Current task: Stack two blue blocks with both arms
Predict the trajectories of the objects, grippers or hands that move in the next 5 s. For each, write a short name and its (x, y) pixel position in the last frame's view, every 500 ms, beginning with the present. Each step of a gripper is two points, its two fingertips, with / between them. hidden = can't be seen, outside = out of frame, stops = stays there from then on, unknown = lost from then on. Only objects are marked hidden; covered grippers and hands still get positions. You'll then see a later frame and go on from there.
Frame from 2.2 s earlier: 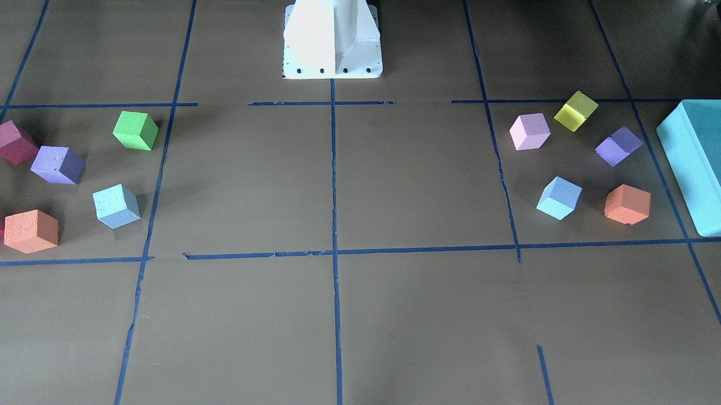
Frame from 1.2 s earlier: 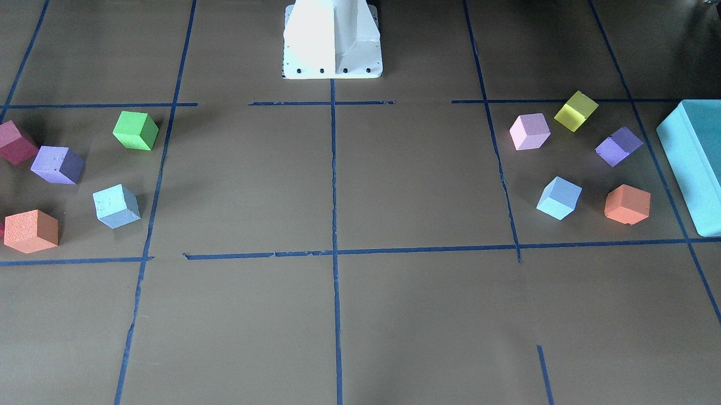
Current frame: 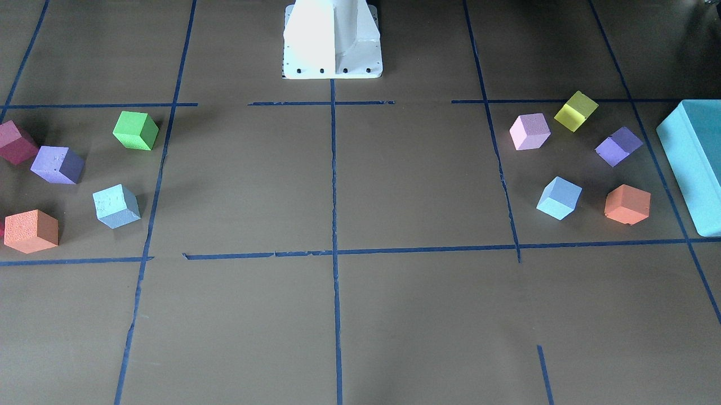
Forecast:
light blue block: (116, 206) (116, 206) (116, 206) (116, 206) (116, 206) (147, 203) (201, 198) (250, 196) (296, 196) (325, 197) (328, 197)
robot's right gripper: outside (34, 181)/outside (100, 196)/(53, 212) (123, 192)/(80, 208) (133, 192)/(92, 207) (130, 196)/(102, 206) (184, 191)/(161, 198) (300, 187)/(277, 188) (333, 189)/(311, 188) (338, 193)/(316, 191) (341, 191)/(320, 190)

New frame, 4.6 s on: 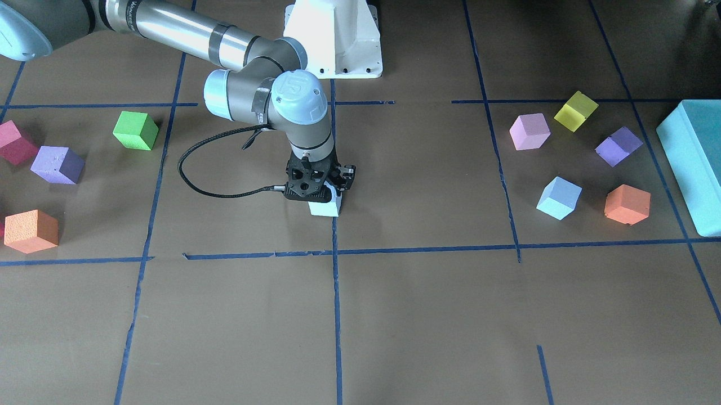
light blue block: (559, 198) (559, 198) (559, 198) (559, 198) (559, 198) (559, 198) (559, 198) (559, 198) (559, 198) (527, 196) (493, 194)
robot's left gripper: outside outside outside outside outside/(720, 121) (656, 163)/(617, 143) (613, 192)/(577, 170) (585, 199)/(551, 178) (575, 205)/(541, 185) (571, 207)/(538, 188) (557, 205)/(533, 192)
robot's right gripper: (338, 193)/(317, 191) (341, 191)/(320, 190) (345, 189)/(324, 189) (349, 188)/(320, 188) (353, 183)/(314, 184) (279, 161)/(237, 162) (228, 160)/(185, 161) (222, 162)/(180, 162) (218, 162)/(176, 162) stops

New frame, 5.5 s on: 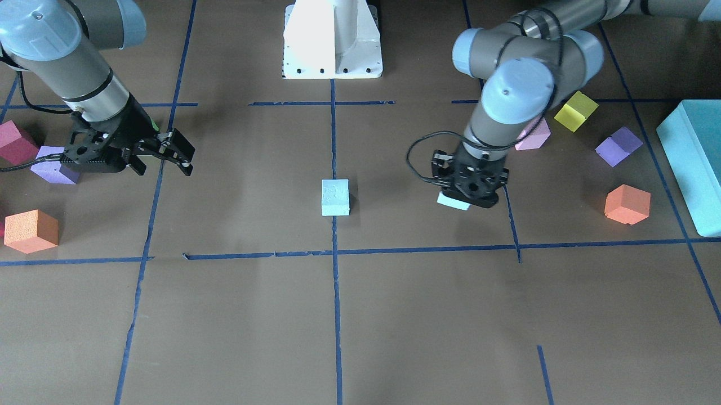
light blue block: (456, 191) (417, 189) (377, 187) (338, 185) stops
robot's left gripper: (475, 195)/(451, 188) (385, 185)/(361, 182) (354, 181)/(330, 179) (348, 184)/(324, 183) (348, 189)/(325, 187) (348, 190)/(325, 188) (346, 191)/(323, 189) (353, 190)/(318, 187) (363, 180)/(320, 174) (440, 167)/(394, 157) (605, 178)/(557, 162)
robot's right gripper: (190, 172)/(147, 172) (163, 178)/(119, 178) (159, 178)/(115, 178) (158, 178)/(114, 178) (158, 178)/(114, 178) (158, 179)/(114, 178) (158, 179)/(114, 179) (158, 180)/(114, 179) (158, 180)/(114, 179) (149, 182)/(105, 181) (56, 181)/(9, 184)

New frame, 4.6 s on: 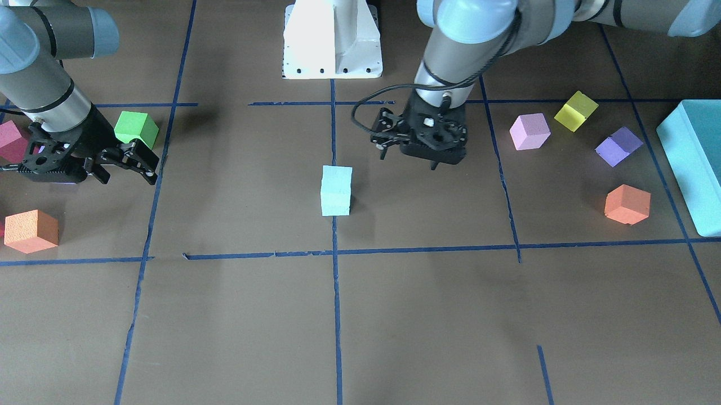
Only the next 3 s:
robot's left gripper: (460, 167)/(414, 156) (635, 177)/(586, 161) outside/(719, 148) outside outside stops
robot's right gripper: (142, 182)/(98, 182) (38, 181)/outside outside outside stops

